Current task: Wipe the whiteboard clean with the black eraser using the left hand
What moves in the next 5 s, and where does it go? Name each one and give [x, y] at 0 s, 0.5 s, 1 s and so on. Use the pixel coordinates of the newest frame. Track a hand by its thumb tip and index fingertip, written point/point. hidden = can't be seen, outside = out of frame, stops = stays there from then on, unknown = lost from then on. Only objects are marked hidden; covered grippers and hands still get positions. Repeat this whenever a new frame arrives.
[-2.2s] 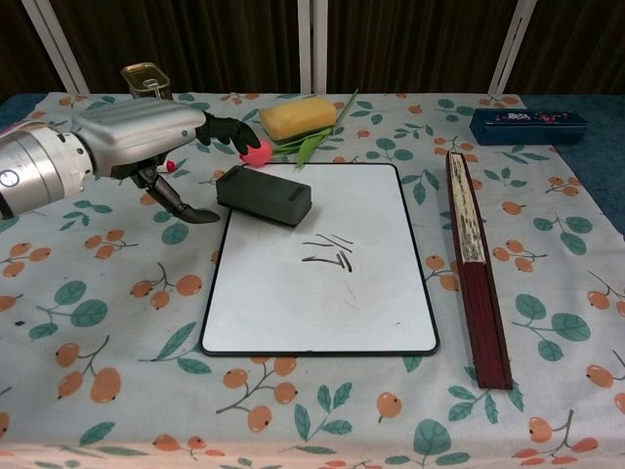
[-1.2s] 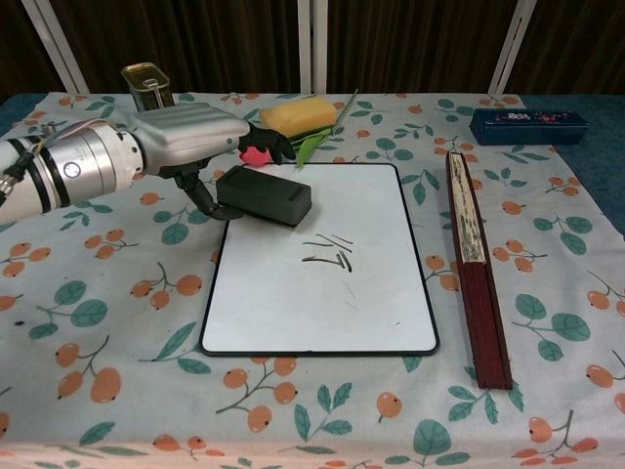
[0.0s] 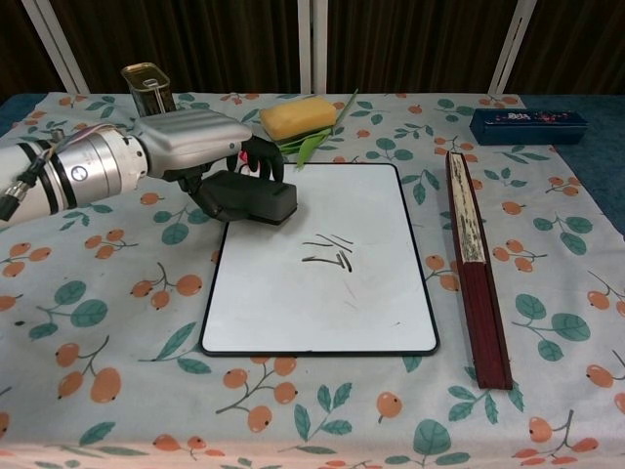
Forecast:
black eraser: [248, 197] [258, 182] [272, 226] [286, 272] [296, 266] [300, 248] [307, 234] [313, 220] [319, 221] [339, 253] [343, 280]
silver five-fingered robot hand: [245, 215]/[279, 181] [255, 202]/[288, 160] [267, 248]/[305, 205] [279, 296]/[321, 254] [295, 290]/[332, 249] [303, 271]/[336, 230] [313, 258]/[342, 217] [320, 243]/[346, 203] [324, 244]/[351, 203] [341, 277]/[375, 233] [344, 306]/[379, 260]

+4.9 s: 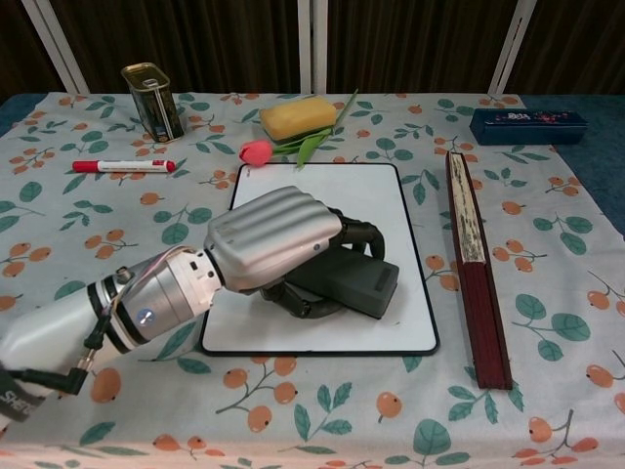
black eraser: [342, 279] [344, 268] [341, 243] [327, 222] [306, 205] [283, 226] [255, 254] [266, 262] [284, 245] [273, 201] [195, 178]
silver five-fingered robot hand: [343, 305]/[378, 259] [345, 293]/[379, 248] [343, 266]/[375, 224] [331, 244]/[360, 203] [312, 228]/[337, 187] [289, 251]/[317, 206] [259, 281]/[290, 232] [271, 288]/[301, 239] [292, 271]/[318, 223] [284, 224]/[303, 179] [210, 201]/[226, 156]

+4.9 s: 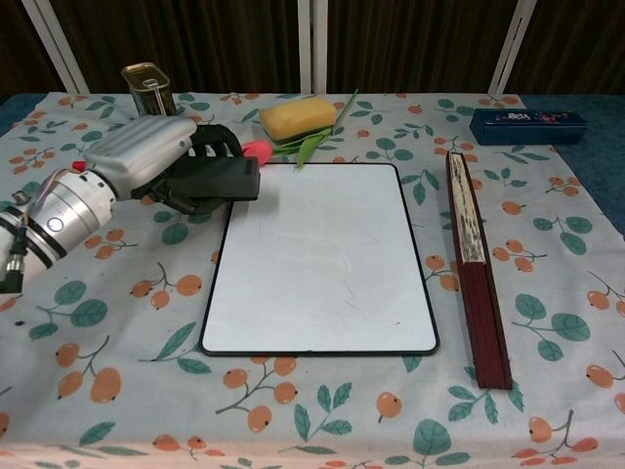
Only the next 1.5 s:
black eraser: [208, 179] [146, 175] [147, 183] [147, 188]
silver five-fingered robot hand: [223, 201]/[238, 156] [161, 197]/[176, 153] [150, 198]/[170, 149] [126, 170]/[138, 119]

